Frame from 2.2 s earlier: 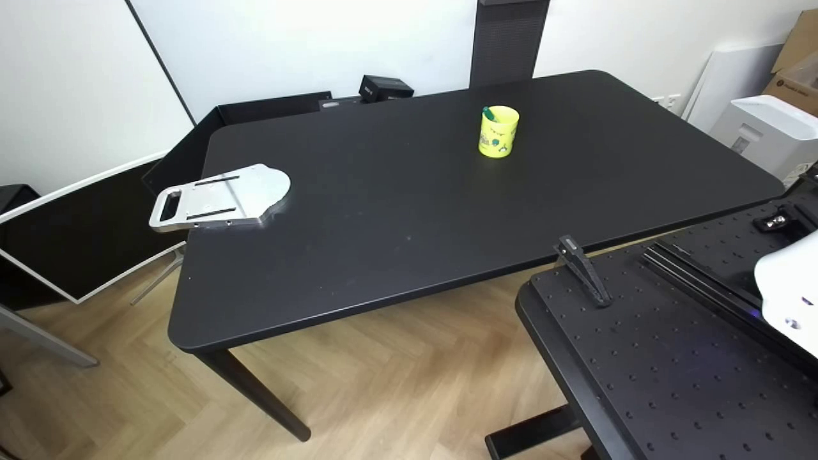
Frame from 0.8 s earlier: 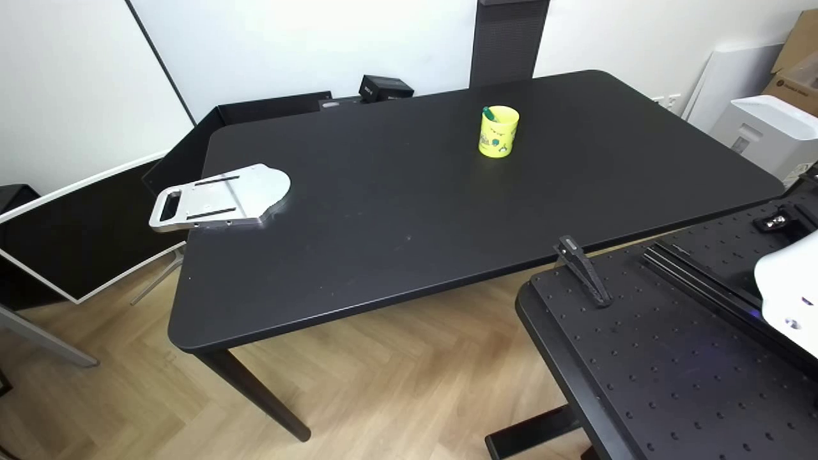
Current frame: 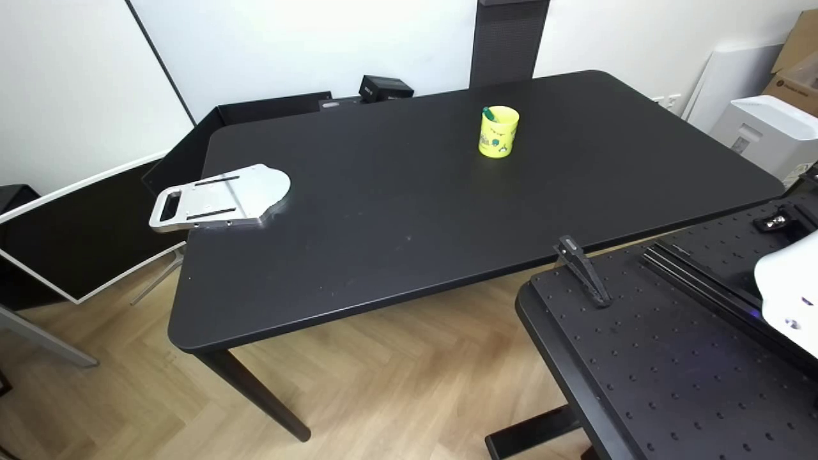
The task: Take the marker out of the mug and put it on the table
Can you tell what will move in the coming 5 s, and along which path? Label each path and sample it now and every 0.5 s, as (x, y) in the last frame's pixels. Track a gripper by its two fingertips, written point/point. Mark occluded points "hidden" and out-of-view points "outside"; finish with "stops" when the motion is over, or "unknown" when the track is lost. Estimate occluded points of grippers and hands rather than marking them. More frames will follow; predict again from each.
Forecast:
gripper: outside outside/(503, 7) (500, 11)/(491, 35) (499, 15)/(490, 39) (498, 25)/(489, 48) (493, 53)/(486, 75) (486, 70)/(479, 92) (482, 82)/(476, 104) (481, 92)/(475, 113) (486, 94)/(480, 115) (490, 94)/(484, 115)

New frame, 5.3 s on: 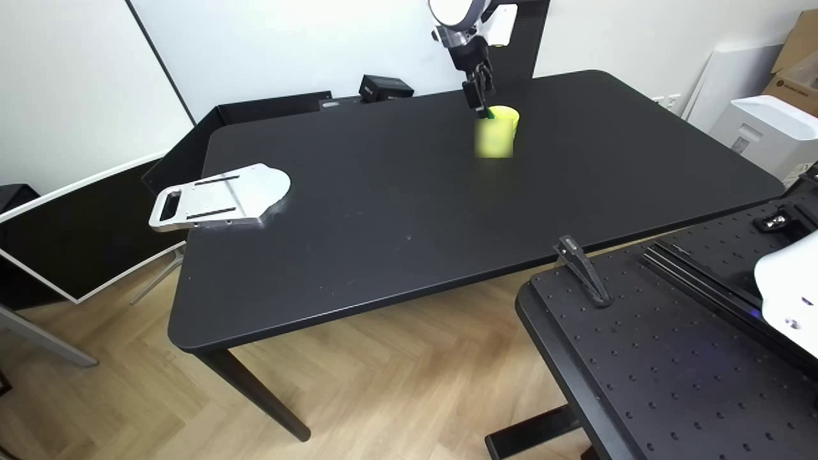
green-capped marker: (496, 128) (496, 128) (499, 127) (500, 122) (501, 109) (510, 107) (522, 110) (535, 114) (551, 127) (555, 136) (548, 145)
gripper: (490, 96)/(484, 116) (490, 103)/(485, 120) (490, 110)/(488, 116) (489, 107)/(488, 111) (489, 89)/(488, 93) (493, 74)/(492, 78) (503, 76)/(502, 80) (517, 96)/(517, 99) (536, 112)/(536, 115) (539, 121)/(540, 124) (542, 122)/(544, 126)

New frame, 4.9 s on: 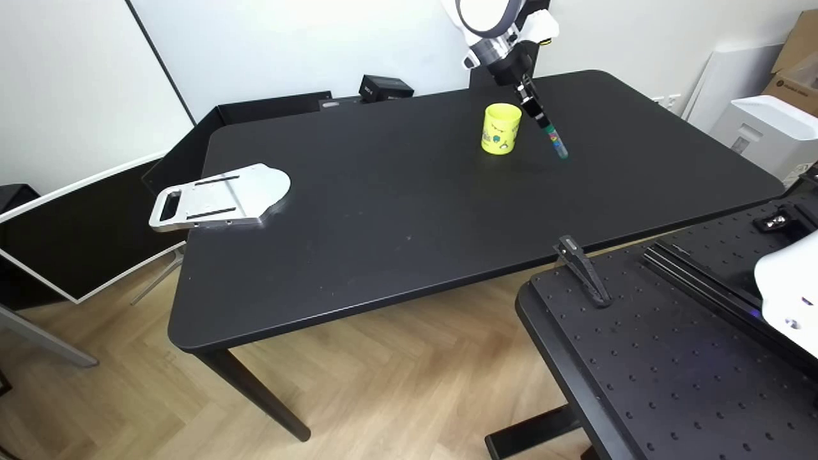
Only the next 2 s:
green-capped marker: (555, 141) (514, 167) stops
gripper: (542, 122)/(543, 126) (537, 116)/(540, 128) (524, 115)/(520, 135) (519, 116)/(507, 138) (515, 87)/(499, 108)

